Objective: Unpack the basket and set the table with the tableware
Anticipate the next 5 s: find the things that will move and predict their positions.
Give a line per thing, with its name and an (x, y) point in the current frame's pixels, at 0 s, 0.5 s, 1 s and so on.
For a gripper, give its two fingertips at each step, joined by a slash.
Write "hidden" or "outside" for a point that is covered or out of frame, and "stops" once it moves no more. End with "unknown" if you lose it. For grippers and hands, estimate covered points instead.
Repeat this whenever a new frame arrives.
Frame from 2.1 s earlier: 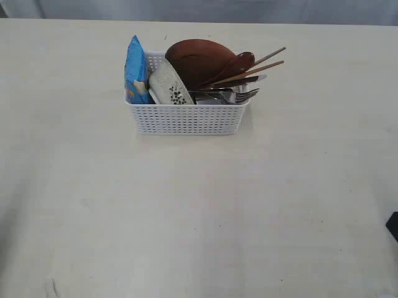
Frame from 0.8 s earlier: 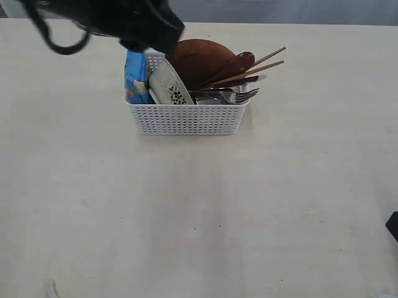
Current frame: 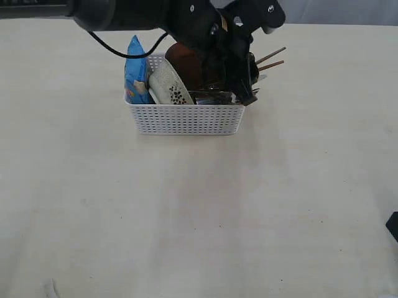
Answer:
dark red wooden spoon: (228, 71) (228, 70) (225, 70) (218, 59) (210, 42) (237, 88) (274, 149) (266, 155) (266, 162) stops
robot's left gripper: (244, 56)/(256, 82) (247, 49)/(259, 76) (244, 60)/(247, 66) (246, 53)/(247, 56) (251, 28)/(252, 30) (269, 19)/(271, 21) (328, 144)/(329, 146) (317, 139)/(321, 149) (315, 113)/(329, 140) (212, 54)/(226, 75) (208, 52)/(219, 74)

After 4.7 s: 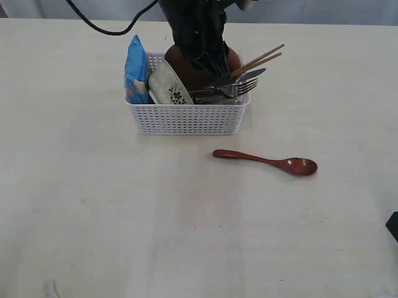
metal fork: (219, 91) (219, 91) (219, 91) (219, 92) (219, 93) (220, 91) (221, 88) (220, 88) (204, 46) (180, 76) (158, 130)
robot's left gripper: (209, 54)/(221, 76) (207, 50)/(217, 72) (218, 86)/(214, 108) (220, 88)/(217, 109) (220, 92)/(220, 93) (218, 75)/(216, 100) (218, 77)/(216, 98) (218, 85)/(218, 87) (214, 47)/(214, 49) (178, 6)/(179, 8) (163, 135)/(165, 136)

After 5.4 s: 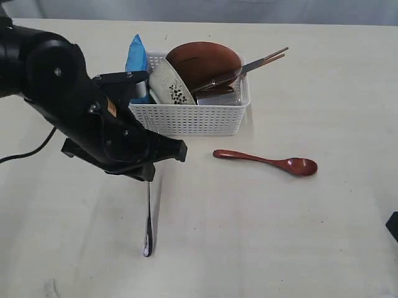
metal fork: (149, 185) (155, 185) (159, 185) stops
robot's left gripper: (152, 175)/(154, 175) (160, 171)/(171, 170) (156, 126)/(170, 127) (84, 26)/(84, 26) outside outside outside outside outside outside outside

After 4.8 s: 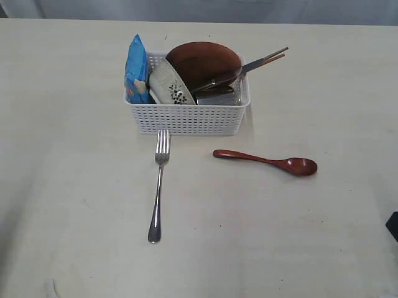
robot's right gripper: outside outside outside outside outside/(394, 4) (241, 48)/(257, 24) (240, 89)/(242, 57) (235, 93)/(236, 63) (242, 71)/(242, 71) (240, 58)/(240, 58) (251, 80)/(255, 45)

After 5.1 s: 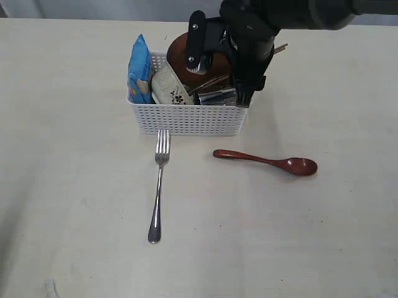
pair of wooden chopsticks: (239, 68) (238, 68) (235, 64) (235, 63) stops
robot's right gripper: (247, 84)/(252, 50) (237, 88)/(244, 57) (242, 77)/(242, 76) (226, 58)/(227, 58) (261, 27)/(294, 22) (240, 52)/(263, 65) (236, 44)/(259, 56) (240, 54)/(263, 64) (227, 62)/(250, 70) (230, 63)/(246, 69) (235, 57)/(252, 60)

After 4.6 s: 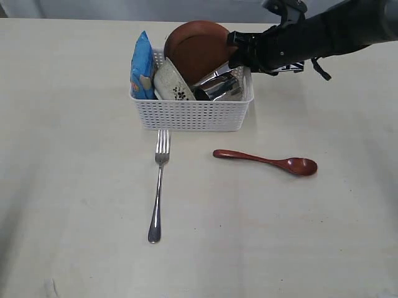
metal table knife: (224, 70) (223, 69) (223, 68) (223, 68) (223, 68) (223, 68) (222, 67) (221, 64) (223, 58) (231, 45) (233, 27)
robot's right gripper: (230, 63)/(246, 69) (236, 54)/(252, 57) (243, 53)/(244, 53) (243, 41)/(243, 41) (232, 50)/(257, 60) (238, 48)/(263, 60) (237, 46)/(254, 54) (244, 46)/(247, 48) (245, 34)/(246, 35) (258, 6)/(258, 6) outside

